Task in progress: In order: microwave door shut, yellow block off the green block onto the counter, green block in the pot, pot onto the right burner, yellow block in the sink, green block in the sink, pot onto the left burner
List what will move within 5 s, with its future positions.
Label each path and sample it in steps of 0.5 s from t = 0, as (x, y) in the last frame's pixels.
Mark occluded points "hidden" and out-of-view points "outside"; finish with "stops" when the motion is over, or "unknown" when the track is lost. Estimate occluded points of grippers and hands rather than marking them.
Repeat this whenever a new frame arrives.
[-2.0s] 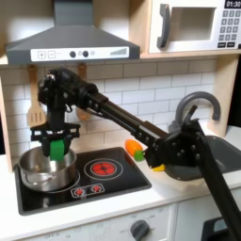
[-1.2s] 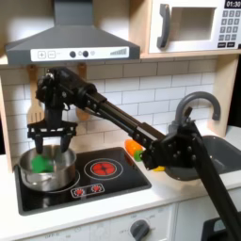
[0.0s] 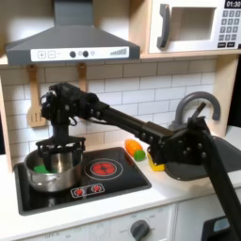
green block: (42, 173) (60, 172) (76, 169) (92, 167) (100, 167) (102, 168) stops
steel pot: (53, 169) (69, 170) (86, 167) (102, 165) (109, 166) (111, 166) stops
gripper: (63, 161) (80, 159) (97, 157) (111, 158) (122, 157) (130, 142) (153, 140) (171, 143) (175, 143) (175, 147) (169, 149)

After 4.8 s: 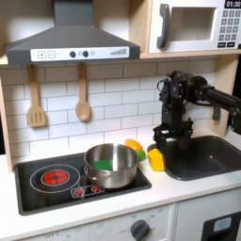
yellow block: (156, 160) (156, 160) (156, 160) (156, 160) (157, 160) (157, 160) (158, 159) (163, 157) (174, 151) (184, 151) (184, 158)
gripper: (172, 148) (166, 148) (165, 146) (160, 152) (160, 153) (159, 157) (159, 160) (161, 159) (175, 149) (185, 151) (185, 153)

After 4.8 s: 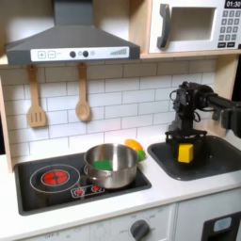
green block: (102, 168) (102, 168) (102, 168) (102, 168) (102, 168) (102, 168) (102, 168) (103, 168) (105, 168) (107, 168) (108, 168)
yellow block: (186, 153) (181, 167) (178, 175) stops
gripper: (186, 153) (182, 149) (166, 142) (142, 137) (123, 140) (110, 148) (108, 156) (108, 162) (106, 169) (104, 168) (109, 166)

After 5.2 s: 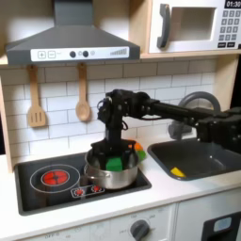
green block: (114, 165) (127, 147) (143, 131) (168, 137) (180, 140) (180, 148) (179, 166) stops
gripper: (113, 162) (123, 142) (145, 128) (171, 135) (180, 139) (180, 148) (178, 149) (173, 137) (159, 130) (140, 133) (121, 140)

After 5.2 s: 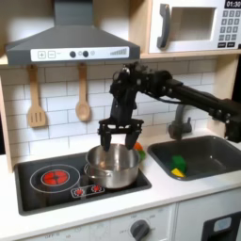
steel pot: (113, 166) (113, 166) (113, 166) (108, 167) (98, 168) (88, 169) (78, 169) (75, 170) (70, 171) (65, 172) (65, 172)
gripper: (117, 145) (117, 154) (112, 165) (98, 169) (84, 170) (72, 171) (69, 171) (64, 169) (60, 170) (55, 171) (56, 167)

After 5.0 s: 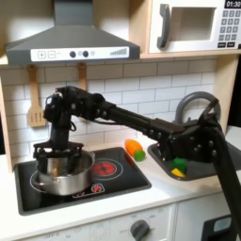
steel pot: (65, 172) (65, 172) (65, 172) (65, 172) (65, 172) (65, 172) (61, 171) (57, 170) stops
gripper: (56, 167) (68, 152) (90, 133) (112, 140) (117, 156) (106, 166) (100, 172) (93, 172) (94, 173) (98, 177) (98, 178)

